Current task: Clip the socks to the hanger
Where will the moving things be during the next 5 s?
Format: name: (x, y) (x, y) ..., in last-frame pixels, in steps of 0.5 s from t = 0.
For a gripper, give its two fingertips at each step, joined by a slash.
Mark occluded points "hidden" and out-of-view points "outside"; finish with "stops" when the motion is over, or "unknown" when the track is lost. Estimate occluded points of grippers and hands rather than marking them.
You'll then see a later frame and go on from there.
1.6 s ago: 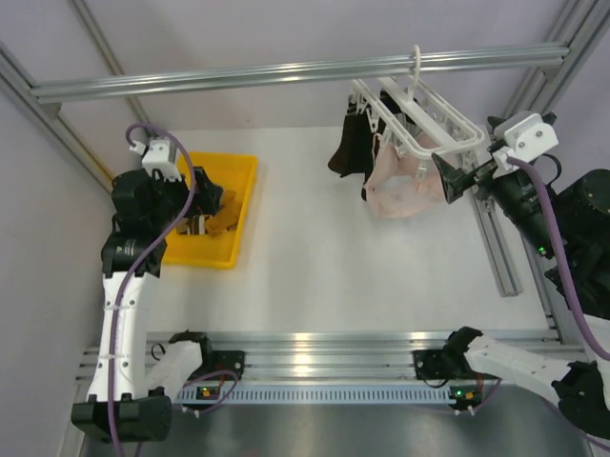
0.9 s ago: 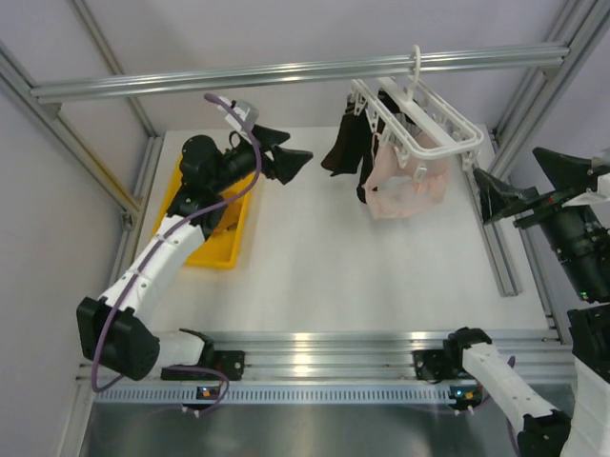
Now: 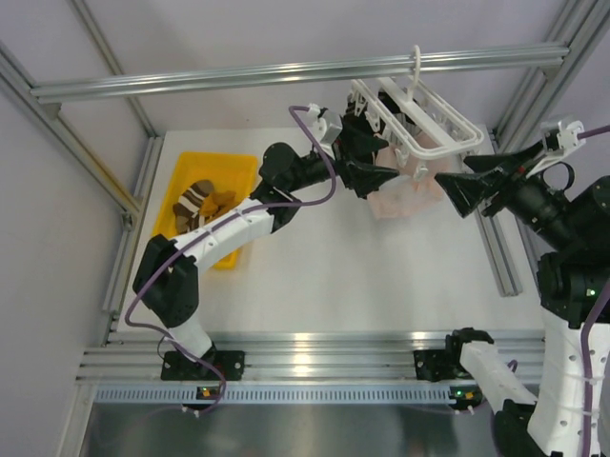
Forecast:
white clip hanger: (416, 120) (416, 120) (416, 120) (415, 120) (412, 120) (413, 121) (411, 120) (410, 119) (417, 116) (424, 113) (430, 116)
robot's left gripper: (387, 142)/(397, 169) (395, 142)/(405, 165) (401, 144)/(408, 159) (402, 158)/(404, 161) (406, 165)/(408, 169) (404, 165)/(406, 170) (404, 165)/(407, 170) (405, 164)/(408, 170) (421, 160)/(423, 166) (445, 156)/(446, 162) (459, 159)/(460, 165)
robot's right gripper: (438, 171)/(465, 156) (426, 163)/(448, 148) (416, 149)/(438, 135) (396, 163)/(404, 155) (396, 181)/(410, 175) (407, 171)/(430, 166) (412, 179)/(432, 172) (440, 161)/(461, 156) (476, 132)/(499, 131) (489, 122)/(509, 123) (506, 133)/(533, 133)

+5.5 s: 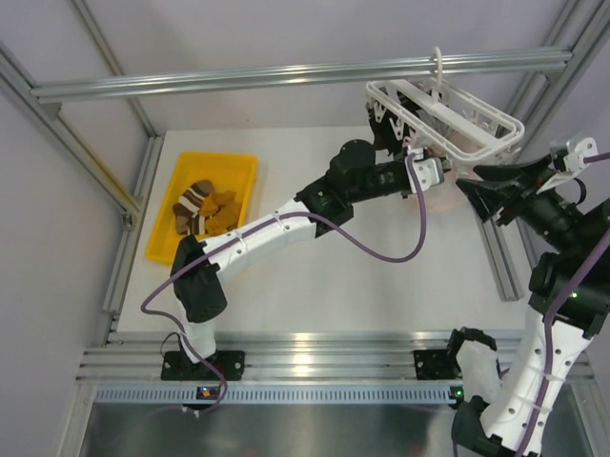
robot's left gripper: (449, 165)/(450, 171) (446, 169)/(447, 175) (445, 170)/(447, 176) (446, 172)/(448, 178) (446, 174)/(447, 180) (447, 177)/(448, 183) (448, 176)/(449, 182) (448, 177)/(450, 183) (446, 179)/(448, 184) (446, 180)/(447, 186) (444, 202)/(447, 221)
robot's right gripper: (460, 176)/(476, 165) (458, 182)/(472, 175) (439, 175)/(457, 168) (450, 175)/(472, 170) (439, 188)/(457, 182) (438, 183)/(459, 179) (440, 168)/(460, 166) (437, 163)/(453, 162) (437, 166)/(450, 164) (442, 168)/(450, 167) (445, 161)/(452, 161)

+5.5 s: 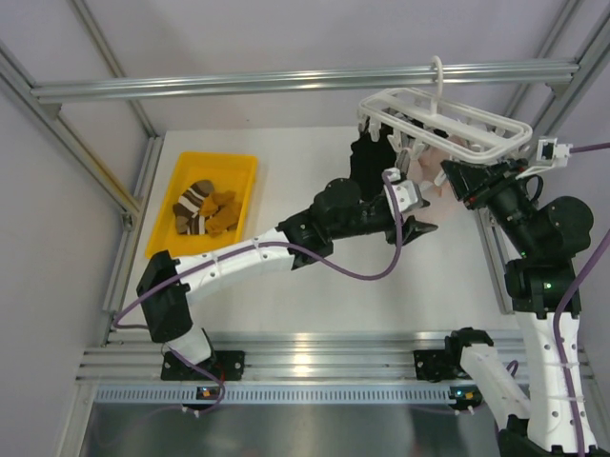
white clip hanger: (441, 125) (442, 125) (441, 125) (438, 125) (433, 125) (428, 125) (426, 125) (425, 125) (423, 125) stops
brown striped sock: (198, 221) (198, 221) (198, 221) (198, 221) (198, 221) (198, 221) (198, 222) (197, 224) (200, 219) (205, 211) (210, 204)
mustard socks: (221, 211) (221, 211) (221, 211) (221, 211) (221, 211) (221, 211) (221, 212) (222, 214) (221, 206) (219, 191) (217, 178)
robot's left gripper: (429, 204)/(436, 225) (423, 180)/(434, 200) (284, 161)/(302, 173) (195, 216)/(213, 219) (188, 201)/(204, 203) (188, 179)/(204, 182) (199, 190)/(214, 194) (206, 209)/(219, 216) (216, 223)/(219, 225) (207, 186)/(207, 186) (209, 186)/(213, 187)

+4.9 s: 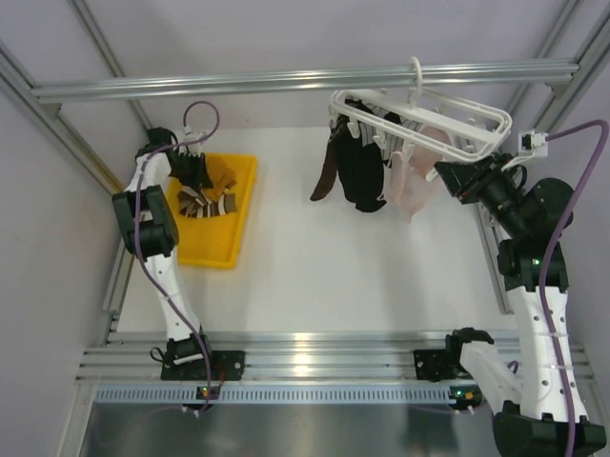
brown striped sock: (192, 192) (192, 192) (192, 192) (192, 192) (192, 198) (193, 204) (187, 206) (194, 202) (215, 207) (288, 228) (367, 244)
brown striped sock: (210, 204) (210, 204) (210, 204) (208, 204) (209, 204) (212, 205) (210, 222) (209, 233) stops
mustard socks: (217, 178) (218, 179) (218, 181) (218, 182) (221, 189) (224, 196) (224, 203) (223, 208) stops
robot's left gripper: (210, 186)/(211, 186) (193, 182)/(207, 186) (206, 203)/(214, 212) (225, 199)/(231, 210) (227, 212)/(227, 213) (210, 201)/(210, 201) (192, 178)/(192, 178) (177, 165)/(177, 165) (198, 163)/(198, 163) (296, 203)/(296, 203) (375, 213)/(375, 213)

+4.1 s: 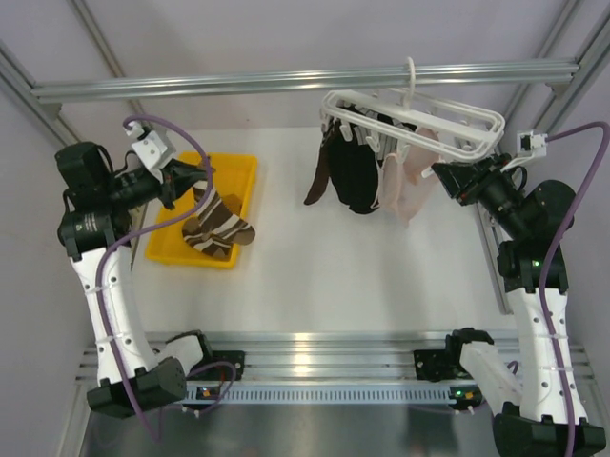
brown striped sock: (219, 214) (298, 230) (373, 245) (381, 227) (394, 226) (395, 218) (397, 219) (394, 218) (386, 212) (389, 225) (391, 218)
robot's left gripper: (206, 170)/(206, 170) (309, 205)/(309, 205) (380, 212)/(380, 212) (398, 199)/(398, 199) (408, 192)/(408, 192) (410, 186)/(410, 186) (415, 185)/(415, 185) (402, 178)/(402, 178) (409, 183)/(409, 183) (406, 183)/(406, 183) (410, 187)/(410, 187)
robot's right gripper: (436, 163)/(441, 163) (434, 165)/(438, 164) (433, 165)/(437, 166) (433, 167)/(437, 168) (433, 167)/(437, 168) (433, 168)/(437, 168) (434, 168)/(439, 168) (434, 168)/(439, 167) (431, 168)/(435, 167) (427, 169)/(431, 167) (425, 171)/(429, 169)

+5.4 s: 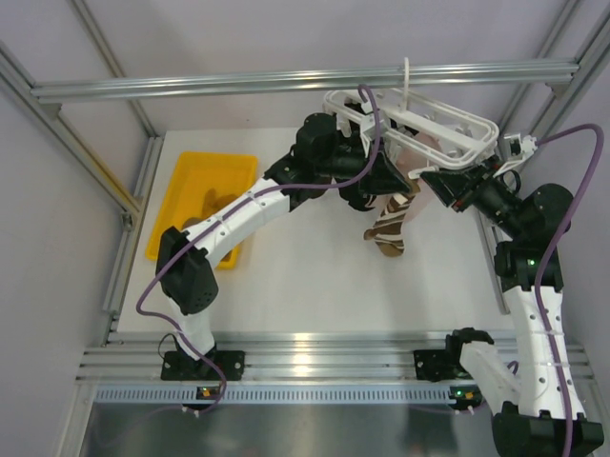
brown striped sock: (392, 221) (390, 222) (387, 216) (387, 218) (389, 215) (391, 214) (394, 215) (396, 213) (390, 214) (377, 215) (368, 212)
robot's left gripper: (411, 188)/(411, 188) (407, 182)/(407, 182) (405, 182)/(405, 182) (405, 180)/(405, 180) (407, 172)/(407, 172) (408, 173)/(408, 173) (413, 175)/(413, 175) (414, 175)/(414, 175) (409, 180)/(409, 180) (390, 173)/(390, 173) (381, 170)/(381, 170)
robot's right gripper: (424, 172)/(428, 170) (423, 173)/(427, 171) (423, 174)/(427, 171) (423, 174)/(427, 171) (424, 173)/(428, 170) (423, 172)/(427, 170) (419, 177)/(430, 170) (419, 181)/(433, 174) (426, 182)/(445, 173) (428, 185)/(443, 178) (441, 175)/(455, 169)

